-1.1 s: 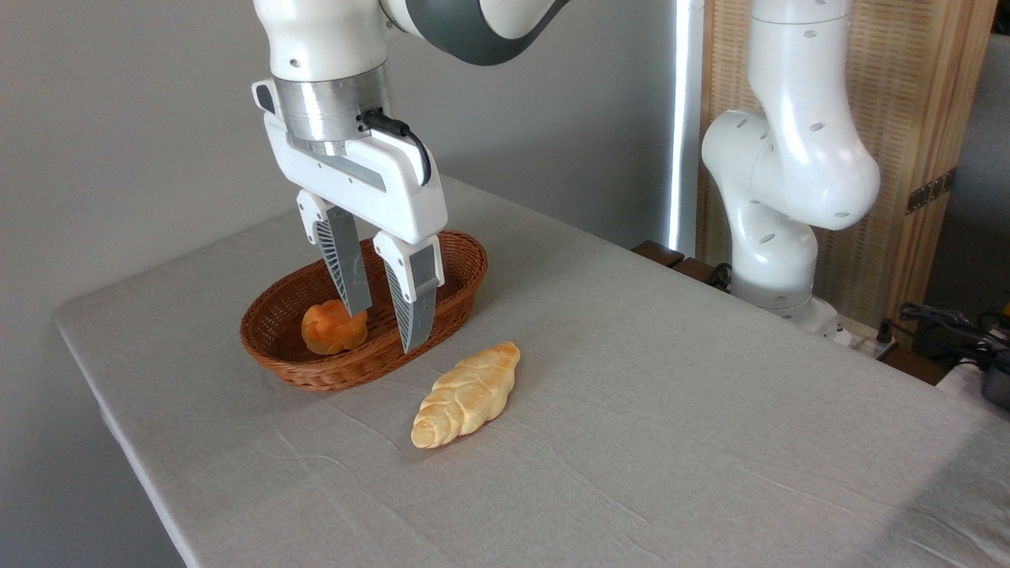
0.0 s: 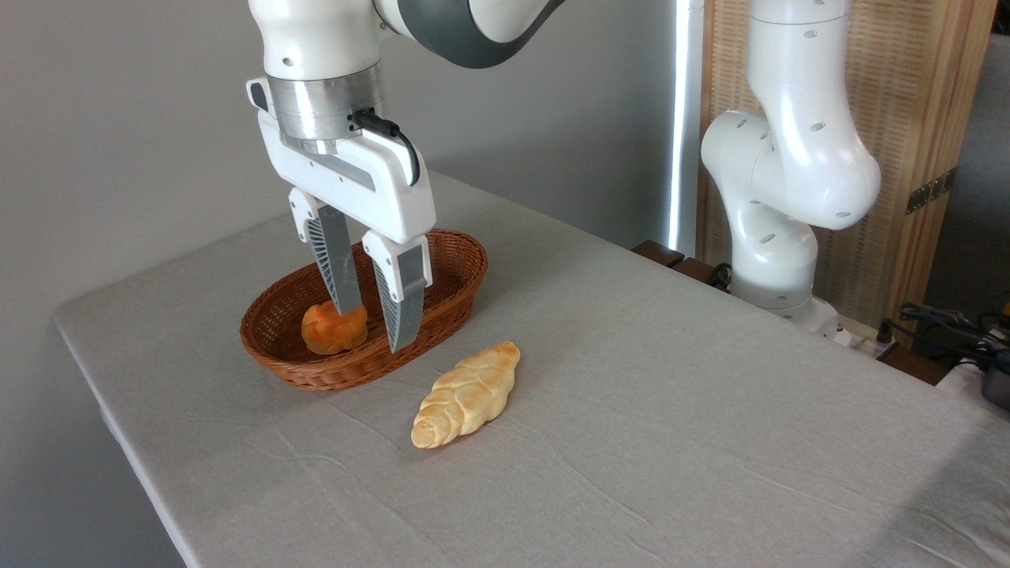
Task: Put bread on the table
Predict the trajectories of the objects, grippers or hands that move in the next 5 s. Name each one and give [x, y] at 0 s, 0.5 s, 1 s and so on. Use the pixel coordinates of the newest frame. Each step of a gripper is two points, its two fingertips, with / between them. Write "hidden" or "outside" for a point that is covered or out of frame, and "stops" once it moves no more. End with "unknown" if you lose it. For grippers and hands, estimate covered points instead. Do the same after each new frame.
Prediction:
round orange bread roll: [335, 327] [335, 327] [335, 327] [333, 324] [331, 320] [328, 320] [324, 314] [322, 298] [340, 287] [383, 376] [386, 413]
robot gripper: [349, 311]/[401, 349] [326, 291]/[366, 330] [318, 272]/[347, 310] [324, 296]/[353, 333] [318, 312]/[346, 349] [316, 312]/[344, 348] [314, 307]/[338, 339] [313, 293]/[336, 321] [330, 284]/[359, 311] [362, 359]/[400, 397] [343, 358]/[383, 400]

